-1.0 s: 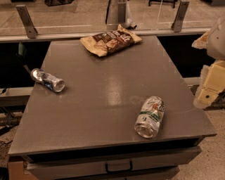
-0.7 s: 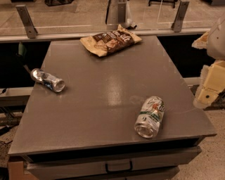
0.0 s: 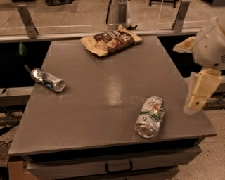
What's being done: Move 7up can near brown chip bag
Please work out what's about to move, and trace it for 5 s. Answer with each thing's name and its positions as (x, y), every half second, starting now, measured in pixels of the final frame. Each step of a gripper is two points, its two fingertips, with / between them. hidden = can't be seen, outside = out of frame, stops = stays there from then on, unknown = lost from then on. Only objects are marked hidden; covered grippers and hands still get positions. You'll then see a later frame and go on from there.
silver and green 7up can: (150, 117) (150, 117) (150, 117) (150, 117) (150, 117) (151, 118) (152, 119) (161, 105) (169, 91) (170, 81) (171, 71)
robot gripper with yellow fingers: (173, 49)/(188, 111) (149, 64)/(177, 127) (129, 81)/(169, 140) (126, 94)/(167, 144) (128, 103)/(166, 142) (134, 107)/(165, 139) (141, 111)/(163, 135) (151, 98)/(171, 122) (161, 85)/(179, 109) (162, 74)/(177, 98) (164, 63)/(175, 87)

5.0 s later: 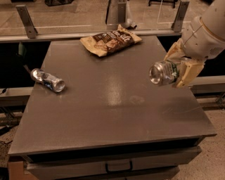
silver and green 7up can: (171, 71) (167, 47) (160, 26) (152, 25) (144, 24) (131, 27) (130, 33) (130, 38) (130, 39) (132, 41) (139, 49)
robot gripper with yellow fingers: (164, 63)/(175, 87) (161, 38)/(170, 62) (156, 17)/(161, 40) (149, 17)/(154, 39) (141, 16)/(146, 38) (129, 19)/(133, 40) (127, 25)/(130, 46) (128, 30)/(131, 49) (129, 31)/(131, 50) (129, 27)/(132, 52) (130, 19)/(134, 59)

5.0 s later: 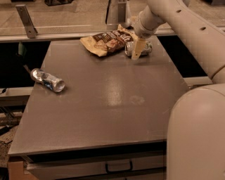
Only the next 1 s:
robot gripper with yellow fingers: (130, 19)/(134, 59) (143, 13)/(142, 55) (167, 2)/(160, 49)

